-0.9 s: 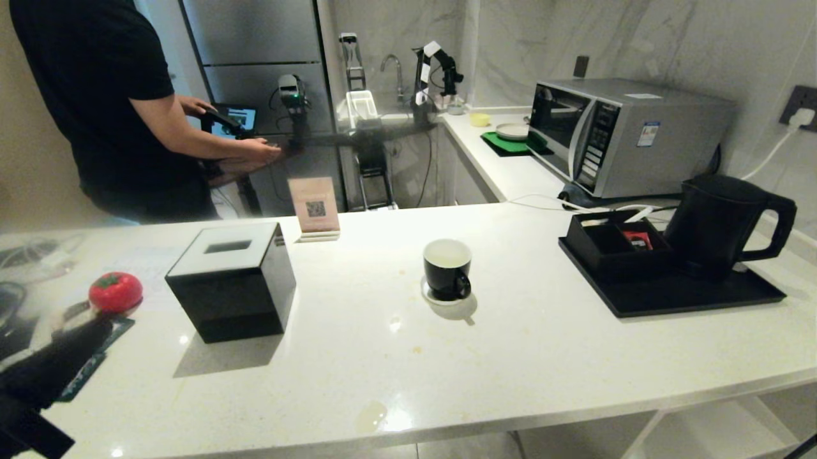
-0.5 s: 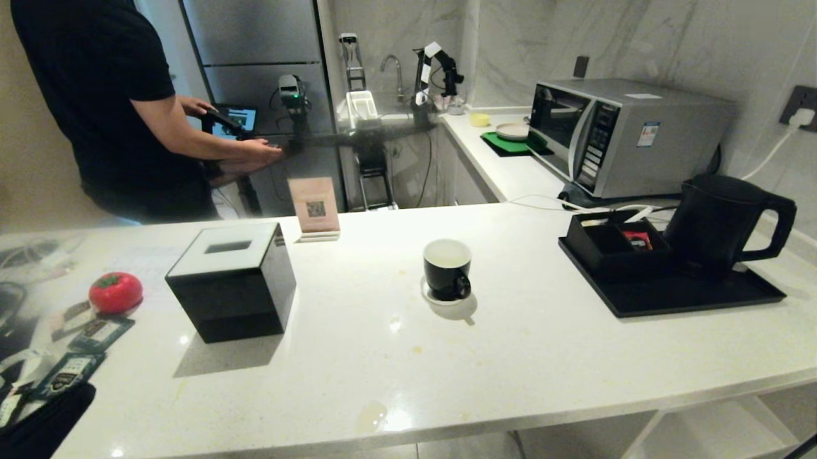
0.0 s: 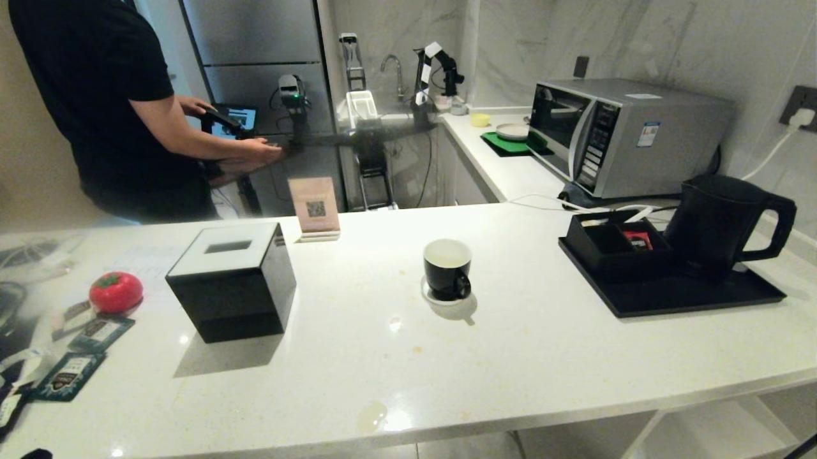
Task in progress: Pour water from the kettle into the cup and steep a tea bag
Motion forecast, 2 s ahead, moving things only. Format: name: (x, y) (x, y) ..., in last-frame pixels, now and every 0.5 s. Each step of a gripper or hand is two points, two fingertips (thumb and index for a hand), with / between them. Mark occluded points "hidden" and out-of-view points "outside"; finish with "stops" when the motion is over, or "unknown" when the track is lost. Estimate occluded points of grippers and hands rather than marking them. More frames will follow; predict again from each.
hand on the left: (209, 105)/(216, 112) (208, 105)/(215, 112) (201, 104)/(207, 111) (193, 104)/(200, 110) (188, 103)/(194, 110)
hand on the right: (266, 139)/(281, 148) (264, 138)/(280, 147) (266, 132)/(275, 140) (268, 126)/(269, 133) (269, 121)/(266, 128)
robot's left gripper: (38, 457)/(40, 457) outside stops

